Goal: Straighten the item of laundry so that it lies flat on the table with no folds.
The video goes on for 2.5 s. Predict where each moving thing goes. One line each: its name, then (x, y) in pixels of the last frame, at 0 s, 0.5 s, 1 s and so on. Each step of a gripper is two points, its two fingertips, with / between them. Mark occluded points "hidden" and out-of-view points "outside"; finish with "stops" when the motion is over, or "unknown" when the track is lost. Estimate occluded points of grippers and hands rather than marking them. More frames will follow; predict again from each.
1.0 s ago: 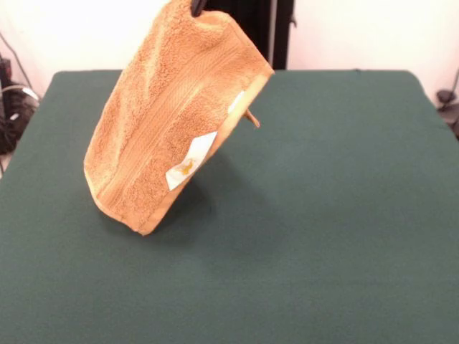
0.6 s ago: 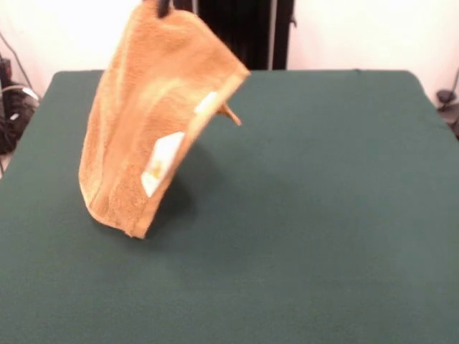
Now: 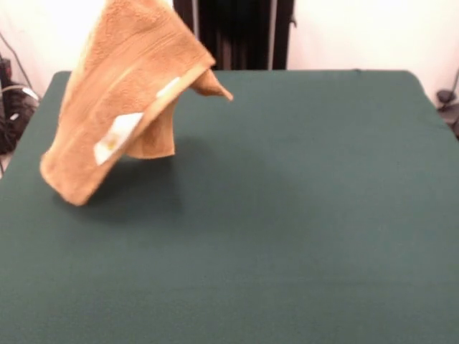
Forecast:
orange towel: (129, 99) (159, 105) (202, 143) (234, 148) (278, 146) (295, 154)
gripper: outside (183, 7)/(183, 7) (222, 56)/(222, 56) (268, 65)/(268, 65) (334, 42)/(334, 42) (318, 80)/(318, 80)

